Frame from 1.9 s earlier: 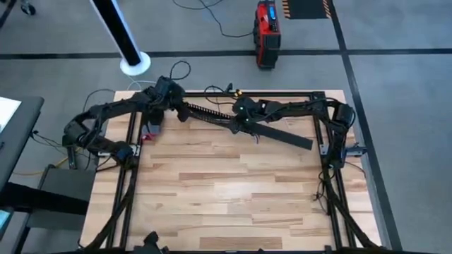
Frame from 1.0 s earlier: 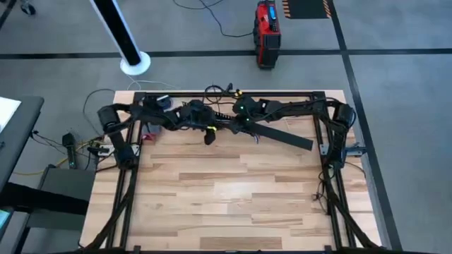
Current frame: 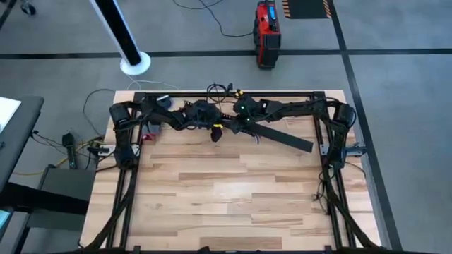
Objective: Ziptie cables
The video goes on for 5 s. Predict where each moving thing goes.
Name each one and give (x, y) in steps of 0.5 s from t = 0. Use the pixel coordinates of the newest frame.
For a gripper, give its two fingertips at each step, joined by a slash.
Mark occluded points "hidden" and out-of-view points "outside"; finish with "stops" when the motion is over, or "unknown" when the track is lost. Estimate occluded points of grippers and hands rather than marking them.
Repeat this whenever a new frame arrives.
black slotted cable duct with cables: (244, 126) (244, 127) (244, 123) (242, 119) (239, 116) (237, 115) (238, 118) (238, 126) stops
thin zip tie: (220, 107) (220, 107) (220, 107) (215, 103) (212, 100) (210, 99) (210, 102) (211, 107) stops
left gripper: (218, 121)/(220, 114) (218, 119)/(219, 116) (218, 119)/(218, 115) (216, 117)/(216, 113) (214, 115)/(215, 112) (210, 116)/(210, 109) (189, 116)/(191, 108) (177, 117)/(180, 109) (175, 117)/(177, 110) stops

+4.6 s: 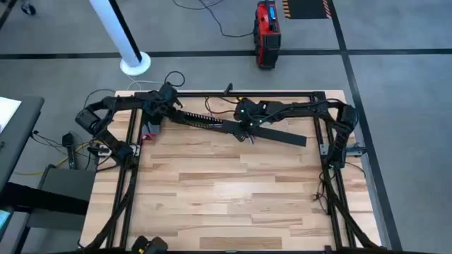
left gripper: (174, 116)/(177, 111) (175, 116)/(177, 111) (176, 116)/(179, 111) (178, 116)/(180, 111) (178, 114)/(180, 109) (184, 115)/(187, 107) (199, 123)/(203, 113) (210, 126)/(213, 117) (213, 125)/(215, 119) stops

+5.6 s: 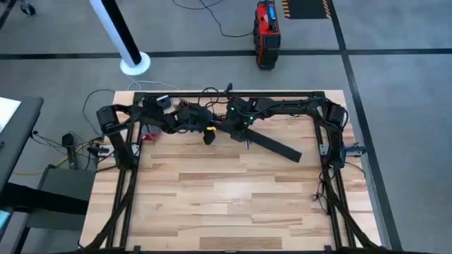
black slotted cable duct with cables: (237, 130) (234, 130) (237, 136) (239, 143) (237, 143) (234, 143) (236, 143) (240, 147) (245, 152) (249, 156) (255, 165)
thin zip tie: (213, 109) (213, 108) (215, 112) (215, 115) (214, 115) (214, 114) (213, 116) (215, 119) (220, 123) (225, 127) (229, 135)
left gripper: (211, 121)/(213, 117) (202, 119)/(205, 110) (191, 113)/(195, 106) (194, 116)/(197, 111) (191, 114)/(195, 109) (182, 107)/(186, 101) (180, 108)/(184, 103) (183, 112)/(187, 108) (187, 117)/(190, 112) (191, 121)/(194, 116) (196, 128)/(200, 124)
right gripper: (230, 131)/(233, 123) (228, 130)/(232, 123) (228, 134)/(232, 128) (227, 139)/(231, 132) (226, 139)/(230, 132) (225, 139)/(230, 133) (226, 139)/(230, 133) (228, 141)/(232, 134) (230, 143)/(235, 136) (233, 145)/(237, 139) (232, 154)/(236, 147)

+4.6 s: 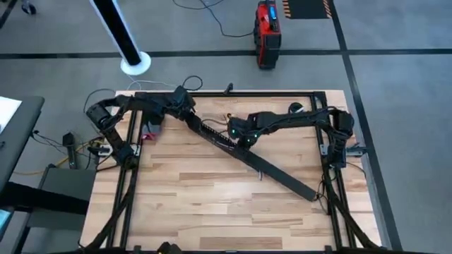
black slotted cable duct with cables: (250, 157) (255, 166) (254, 168) (252, 169) (253, 168) (253, 167) (253, 167) (254, 167) (253, 166) (252, 162) (251, 158)
thin zip tie: (226, 128) (230, 135) (229, 137) (228, 137) (229, 134) (228, 135) (228, 136) (228, 136) (228, 136) (227, 133) (226, 131)
left gripper: (191, 121)/(195, 117) (196, 128)/(200, 124) (197, 129)/(200, 125) (195, 129)/(200, 124) (194, 128)/(199, 123) (195, 130)/(201, 123) (200, 139)/(207, 131) (208, 149)/(214, 141) (218, 150)/(222, 142) (220, 146)/(222, 141) (218, 144)/(220, 140)
right gripper: (234, 145)/(238, 139) (232, 155)/(236, 148) (230, 156)/(235, 149) (229, 155)/(233, 148) (227, 153)/(231, 146) (226, 153)/(231, 146) (226, 153)/(231, 146) (227, 153)/(231, 146) (226, 152)/(231, 145) (226, 149)/(230, 142) (228, 149)/(231, 142)

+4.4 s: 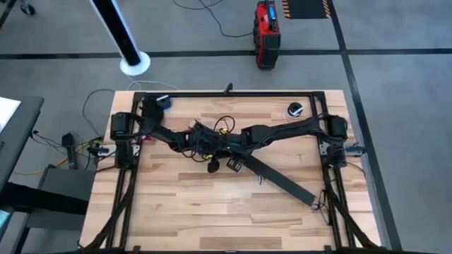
black slotted cable duct with cables: (252, 163) (251, 159) (250, 154) (249, 150) (246, 146) (242, 143) (243, 139) (242, 138) (240, 136) (240, 133) (240, 132)
thin zip tie: (227, 133) (226, 131) (226, 129) (226, 125) (225, 118) (224, 114) (224, 111) stops
left gripper: (220, 146)/(222, 142) (218, 144)/(221, 140) (217, 143)/(219, 139) (215, 139)/(217, 135) (214, 131)/(216, 127) (214, 123)/(216, 119) (213, 118)/(216, 114) (212, 116)/(214, 112) (210, 114)/(212, 111) (208, 113)/(210, 110) (207, 112)/(209, 109)
right gripper: (225, 150)/(230, 143) (227, 149)/(231, 142) (229, 148)/(232, 141) (230, 145)/(233, 138) (229, 139)/(233, 133) (226, 133)/(231, 127) (228, 130)/(233, 125) (229, 131)/(234, 125) (229, 131)/(234, 125) (231, 131)/(235, 125) (233, 132)/(238, 125)

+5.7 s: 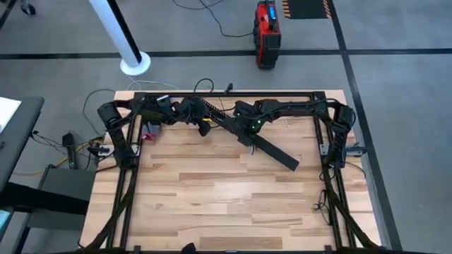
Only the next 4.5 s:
black slotted cable duct with cables: (240, 130) (237, 128) (233, 124) (229, 108) (227, 99) (226, 99) (223, 99) stops
thin zip tie: (222, 108) (219, 106) (217, 103) (212, 94) (209, 89) (208, 89) (204, 87) stops
left gripper: (205, 111)/(207, 107) (206, 112)/(208, 109) (206, 112)/(208, 109) (206, 111)/(208, 106) (206, 110)/(208, 104) (206, 109)/(208, 104) (203, 108)/(205, 101) (185, 105)/(187, 97) (180, 105)/(182, 98) (180, 105)/(182, 99)
right gripper: (237, 132)/(242, 125) (236, 131)/(240, 124) (236, 128)/(240, 120) (237, 124)/(241, 113) (240, 115)/(243, 104) (246, 104)/(247, 95) (243, 102)/(243, 94) stops

